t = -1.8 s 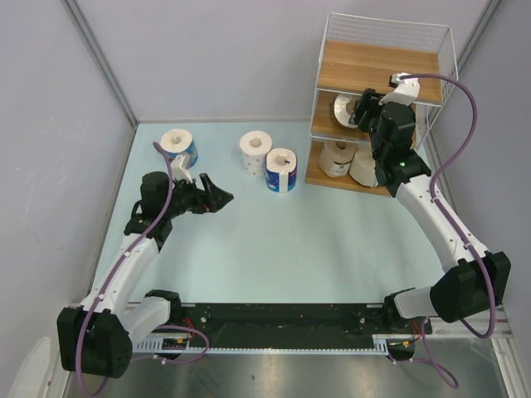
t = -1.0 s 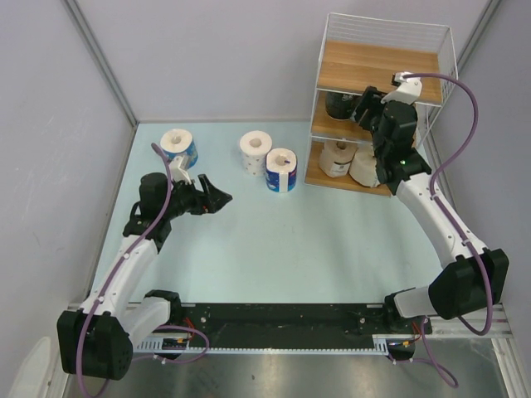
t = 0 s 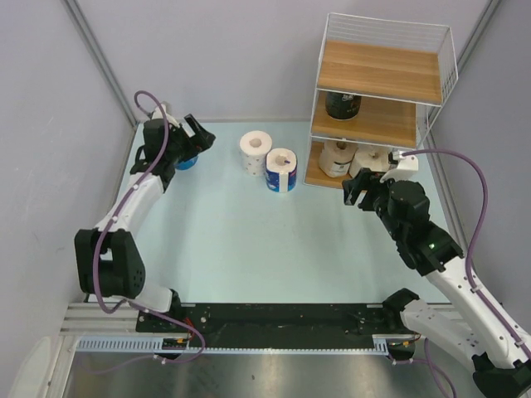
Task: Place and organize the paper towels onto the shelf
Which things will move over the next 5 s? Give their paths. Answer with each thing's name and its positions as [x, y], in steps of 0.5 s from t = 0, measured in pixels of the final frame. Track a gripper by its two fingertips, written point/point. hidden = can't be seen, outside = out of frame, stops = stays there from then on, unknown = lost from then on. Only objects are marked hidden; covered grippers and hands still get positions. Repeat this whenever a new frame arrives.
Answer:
white paper roll with red dots: [256, 153] [256, 153] [256, 153] [256, 153] [254, 157] [243, 178] [241, 208] [253, 237] [275, 249] [281, 256] [281, 256]
robot's left gripper: [194, 148]/[214, 137] [229, 144]/[252, 137] [235, 148]/[259, 144] [235, 149]/[255, 145] [242, 151]/[252, 149] [227, 180]/[237, 178] [211, 195]/[222, 193] [235, 226]/[245, 227] [279, 235]/[288, 238] [270, 233]/[280, 236] [257, 233]/[268, 236]
robot's right gripper: [344, 181]/[369, 183] [347, 183]/[373, 185] [353, 187]/[379, 189] [352, 188]/[379, 191] [351, 188]/[378, 191] [345, 188]/[371, 190] [328, 191]/[353, 191] [322, 194]/[347, 194] [335, 195]/[362, 197] [326, 213]/[354, 214] [306, 239]/[322, 247]

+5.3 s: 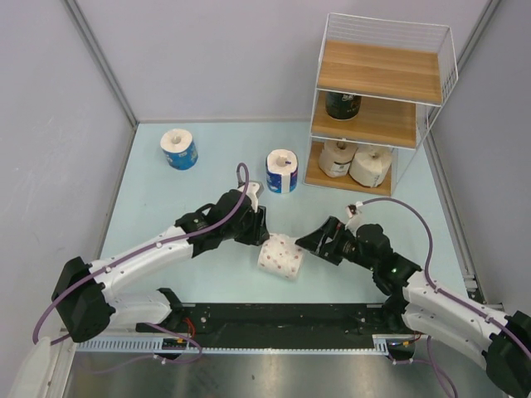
white paper roll with red dots: [281, 256] [281, 256] [281, 256] [281, 253] [282, 249] stops
robot's left gripper: [257, 233]/[268, 236] [255, 237]/[266, 241] [258, 237]/[269, 241] [253, 240]/[264, 244] [250, 241]/[261, 245] [246, 259]/[257, 263] [243, 253]/[258, 257] [238, 251]/[256, 256] stops
robot's right gripper: [296, 242]/[310, 250] [293, 254]/[306, 262] [290, 253]/[302, 263] [284, 248]/[295, 257] [280, 237]/[292, 245] [271, 230]/[280, 234] [287, 220]/[306, 222] [279, 240]/[301, 237] [277, 242]/[298, 239] [273, 237]/[289, 233] [283, 239]/[290, 236]

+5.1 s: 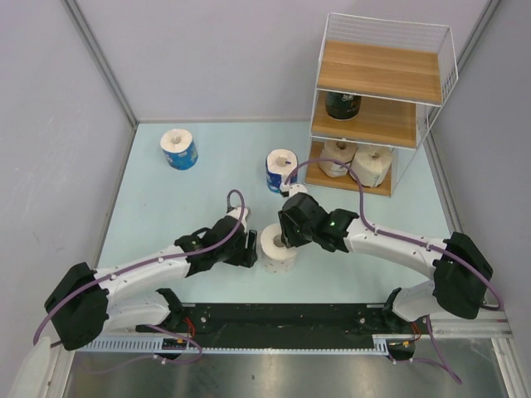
white paper roll with red dots: [279, 247] [295, 191] [349, 94] [361, 55] [366, 51] [366, 48] [363, 45] [361, 42] stops
robot's right gripper: [284, 238]/[292, 236] [306, 185]/[315, 184] [366, 89]/[378, 90] [376, 51]/[389, 52] [386, 48]/[398, 49] [381, 46]/[393, 47] [374, 36]/[398, 40] [372, 27]/[396, 31] [369, 20]/[394, 24] [368, 17]/[393, 21] [365, 17]/[392, 19]

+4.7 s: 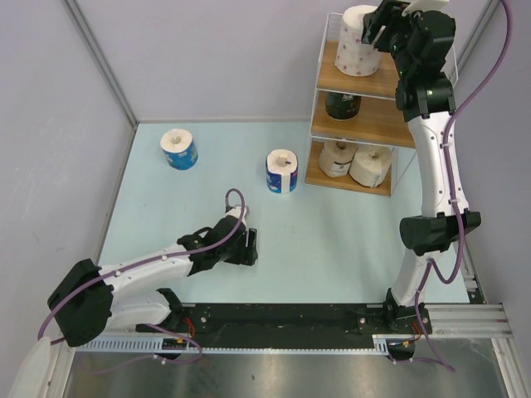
dark blue wrapped paper roll: [282, 171] [282, 171] [282, 171] [282, 171] [282, 171] [282, 172] [277, 198] [285, 224] [295, 246] stops
robot's left gripper: [238, 252]/[256, 255] [241, 240]/[261, 244] [253, 190]/[275, 192] [261, 165]/[283, 165] [257, 160]/[279, 160] [266, 164]/[280, 163] [263, 187]/[273, 187] [282, 231]/[294, 235] [276, 225]/[297, 232] [259, 213]/[282, 218] [250, 216]/[274, 221]
robot's right gripper: [367, 17]/[393, 20] [368, 24]/[397, 24] [399, 67]/[433, 62] [381, 133]/[410, 129] [383, 149]/[412, 147] [380, 149]/[409, 149] [373, 153]/[401, 155] [329, 203]/[355, 200] [307, 238]/[331, 231] [300, 241]/[324, 237] [299, 237]/[319, 235]

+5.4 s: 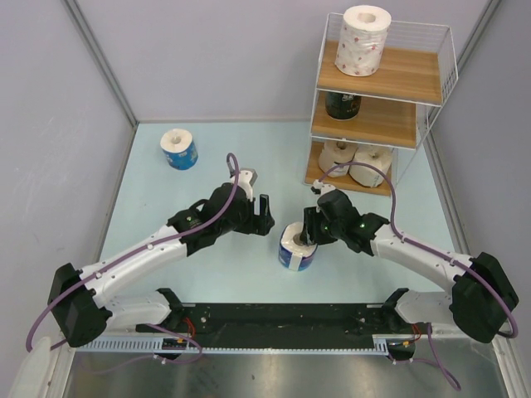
dark blue wrapped paper roll: [298, 246] [318, 219] [373, 156] [383, 130] [385, 117] [384, 113] stops
robot's left gripper: [249, 217]/[273, 221] [247, 216]/[271, 220] [246, 215]/[270, 218] [243, 216]/[267, 219] [243, 216]/[267, 219] [243, 218]/[266, 221] [231, 202]/[256, 202] [179, 166]/[201, 148] [162, 165]/[179, 145] [153, 165]/[167, 143] [159, 164]/[172, 143]
robot's right gripper: [302, 237]/[313, 236] [326, 214]/[335, 213] [383, 152]/[394, 156] [396, 129]/[406, 134] [397, 115]/[408, 121] [393, 103]/[414, 114] [397, 106]/[419, 117] [386, 140]/[409, 148] [388, 155]/[411, 162] stops

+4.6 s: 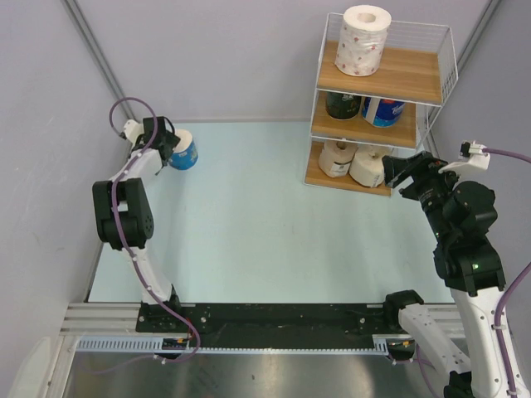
light blue wrapped paper roll: [179, 149] [179, 149] [180, 150] [217, 164] [273, 206] [295, 247] [296, 251] [298, 254] [309, 216] [325, 158] [360, 102]
robot's left gripper: [156, 165]/[170, 144] [160, 164]/[173, 143] [168, 154]/[174, 144] [185, 165]/[191, 156] [266, 194]/[277, 192] [285, 238]/[298, 242] [273, 218]/[294, 225] [243, 209]/[265, 209] [246, 214]/[268, 213] [247, 216]/[268, 215] [245, 218]/[267, 216]
robot's right gripper: [385, 156]/[409, 163] [386, 158]/[410, 165] [386, 160]/[410, 167] [381, 158]/[405, 166] [369, 165]/[393, 171] [320, 200]/[343, 196] [296, 234]/[318, 224] [298, 246]/[319, 237] [301, 248]/[313, 243] [306, 194]/[319, 187] [390, 92]/[410, 91]

